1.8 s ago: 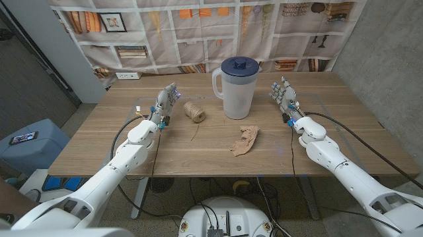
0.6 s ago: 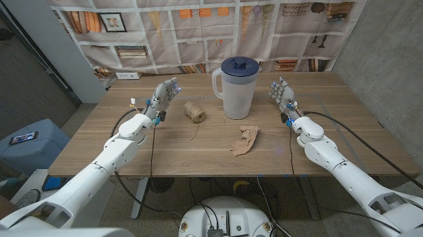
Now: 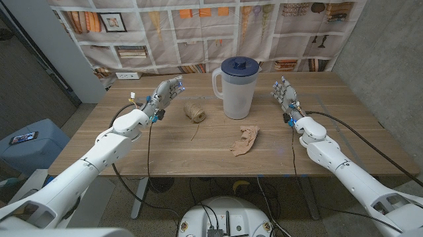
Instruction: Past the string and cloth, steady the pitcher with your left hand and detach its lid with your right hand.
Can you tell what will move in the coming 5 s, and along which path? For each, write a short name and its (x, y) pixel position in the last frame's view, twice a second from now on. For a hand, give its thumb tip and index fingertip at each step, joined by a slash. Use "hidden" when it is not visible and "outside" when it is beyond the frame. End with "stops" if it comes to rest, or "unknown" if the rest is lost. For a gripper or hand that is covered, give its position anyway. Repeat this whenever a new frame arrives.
left robot hand: (181, 77)/(184, 86) (188, 76)/(189, 83) (192, 75)/(192, 81) (198, 75)/(197, 81) (203, 76)/(202, 79) (207, 79)/(207, 77) (211, 82)/(211, 75) (213, 85)/(213, 76) (214, 86)/(214, 77) stops
right robot hand: (283, 77)/(276, 83) (285, 77)/(277, 84) (286, 78)/(278, 84) (287, 78)/(279, 84) (288, 79)/(280, 85) (289, 79)/(281, 85) stops

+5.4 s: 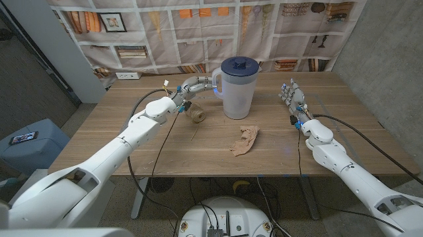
dark blue pitcher lid: (240, 67) (242, 67) (243, 68) (245, 68) (247, 67) (247, 67) stops
left robot hand: (216, 87)/(216, 80) (217, 86)/(217, 79) (218, 85)/(217, 79) (219, 84)/(219, 78) (220, 83)/(219, 77) (220, 82)/(219, 76) (220, 81)/(219, 75) (220, 81)/(219, 75) (221, 81)/(221, 75) stops
right robot hand: (292, 80)/(284, 85) (293, 80)/(284, 85) (293, 80)/(285, 85) (294, 80)/(285, 85) (295, 77)/(287, 83) (295, 72)/(289, 76) (292, 65)/(288, 66) (288, 61)/(285, 58) (281, 60)/(281, 54) (275, 60)/(276, 50) (270, 60)/(272, 46)

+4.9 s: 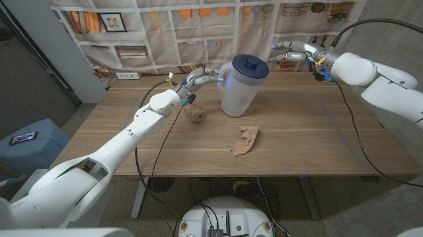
right robot hand: (270, 60)/(273, 47) (268, 60)/(267, 45) (265, 60)/(261, 45) (261, 61)/(256, 46) (258, 61)/(252, 47) (256, 63)/(250, 49) (256, 63)/(250, 51) (256, 64)/(251, 54) (257, 65)/(251, 56) stops

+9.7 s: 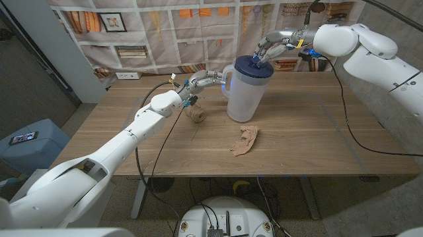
dark blue pitcher lid: (254, 67) (254, 67) (254, 67) (254, 67) (254, 66) (254, 66) (253, 64) (253, 61) (254, 57) (258, 53) (264, 52)
right robot hand: (258, 64)/(254, 56) (258, 63)/(255, 55) (259, 61)/(256, 54) (259, 61)/(256, 53) (258, 60)/(256, 52) (258, 59)/(256, 51) (257, 57)/(255, 50) (257, 54)/(255, 47) (258, 50)/(257, 43) (263, 46)/(261, 39) (269, 44)/(268, 37)

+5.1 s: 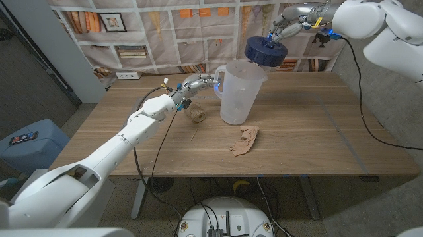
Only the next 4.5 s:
dark blue pitcher lid: (266, 51) (270, 52) (275, 53) (280, 55) (285, 59) (288, 65) (288, 70) (288, 77) (287, 83) (286, 88)
left robot hand: (219, 82)/(217, 78) (217, 84)/(216, 80) (216, 87)/(214, 81) (213, 87)/(211, 80) (210, 84)/(210, 76) (205, 81)/(207, 74) (199, 79)/(200, 72) (193, 78)/(195, 71) (188, 77)/(189, 71) (183, 77)/(184, 71)
right robot hand: (270, 43)/(269, 37) (275, 44)/(274, 38) (279, 45)/(278, 38) (284, 47)/(284, 41) (288, 51)/(288, 45) (291, 57)/(290, 50) (291, 64)/(291, 57) (291, 70)/(291, 63) (290, 76)/(290, 70) (288, 82)/(288, 76)

